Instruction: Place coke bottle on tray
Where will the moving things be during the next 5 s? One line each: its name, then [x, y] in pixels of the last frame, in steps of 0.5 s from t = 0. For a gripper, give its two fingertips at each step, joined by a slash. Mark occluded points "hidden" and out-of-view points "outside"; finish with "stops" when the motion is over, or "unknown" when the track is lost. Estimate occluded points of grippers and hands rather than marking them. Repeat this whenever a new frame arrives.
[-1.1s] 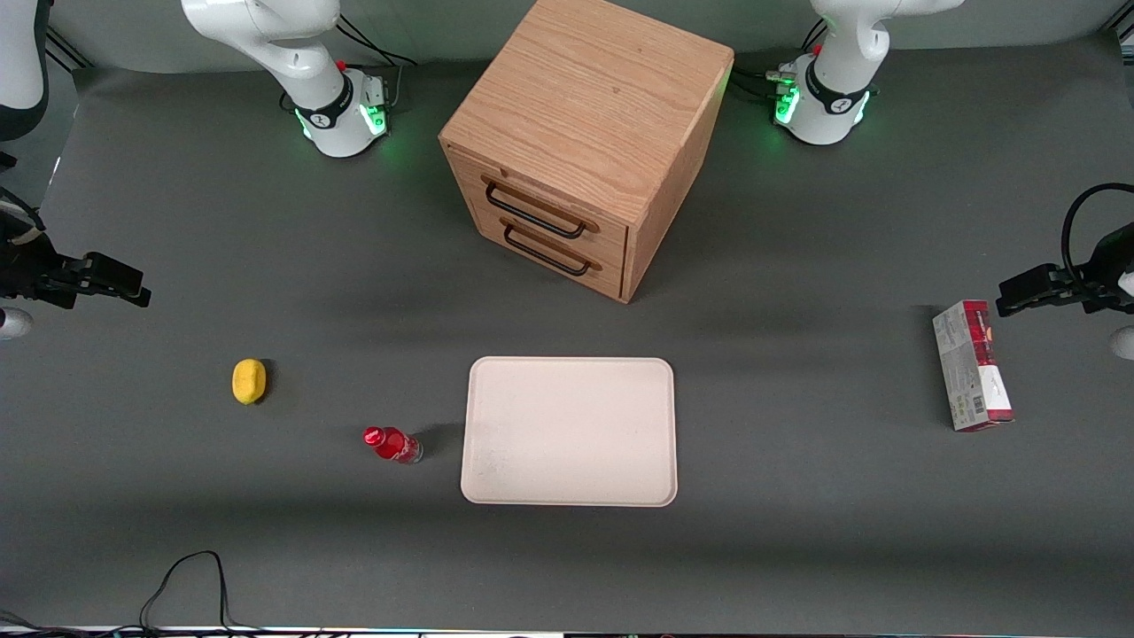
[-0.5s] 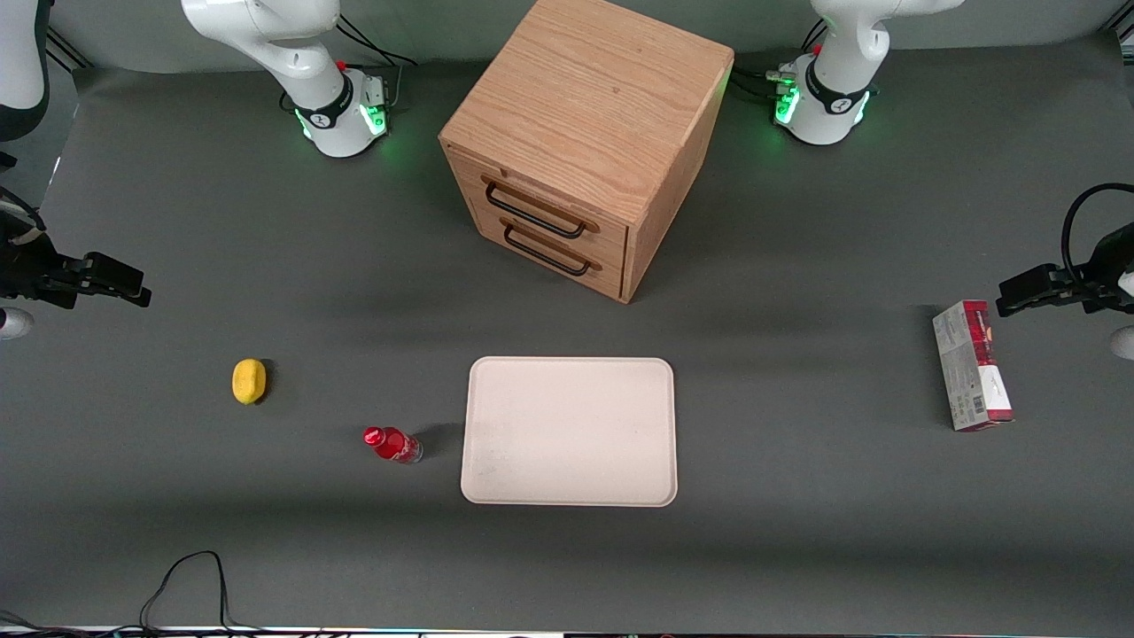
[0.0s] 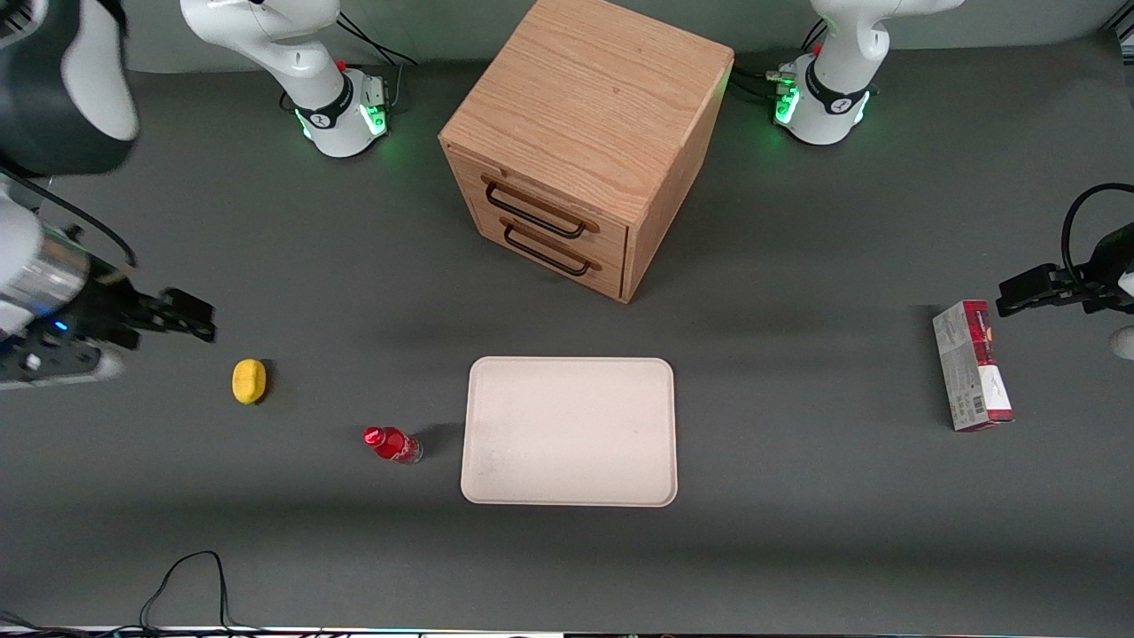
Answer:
red coke bottle: [393, 445] [393, 445] [393, 445] [393, 445] [393, 445] [393, 445] [393, 445] [399, 412] [404, 376] [410, 339] [442, 376]
gripper: [142, 343]/[213, 337] [254, 403]/[323, 394] [279, 410]/[345, 401] [325, 438]/[383, 430] [344, 444]/[398, 437] [355, 443]/[403, 437] [370, 443]/[390, 441] [345, 434]/[366, 431] [270, 358]/[295, 355] [355, 323]/[381, 316] [414, 359]/[438, 352]

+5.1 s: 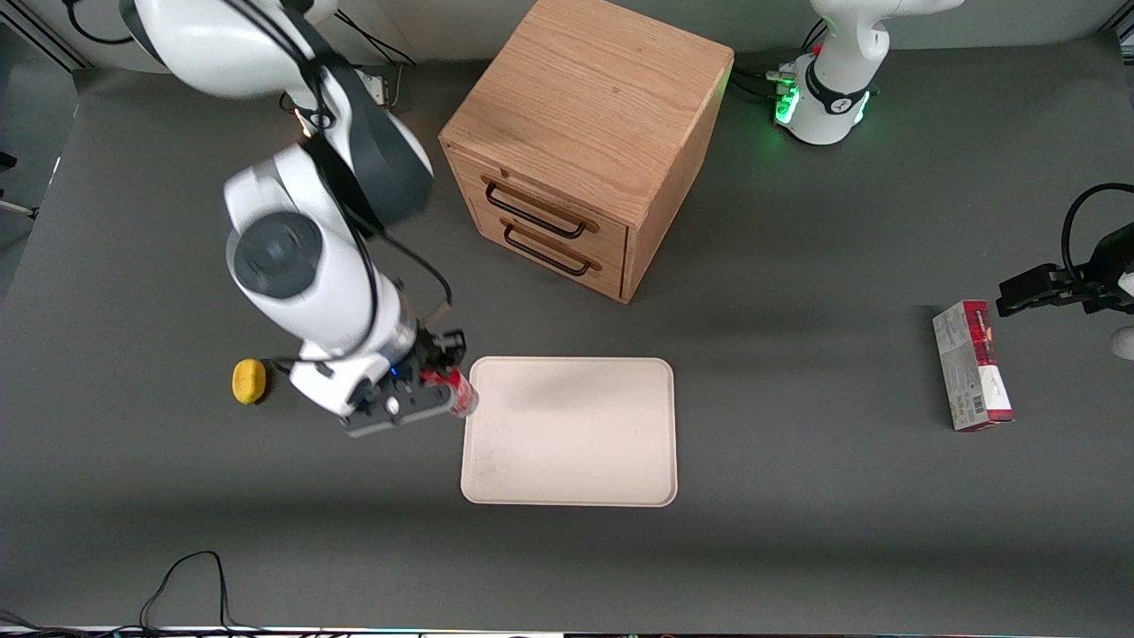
red coke bottle: [450, 388] [478, 428] [481, 434] stops
gripper: [423, 379]/[446, 373] [458, 424]/[478, 419] [460, 431]/[479, 426] [450, 437]/[491, 426] [410, 406]/[472, 395] [282, 345]/[355, 337] [128, 330]/[201, 325] [93, 317]/[164, 312] [90, 316]/[160, 311] stops

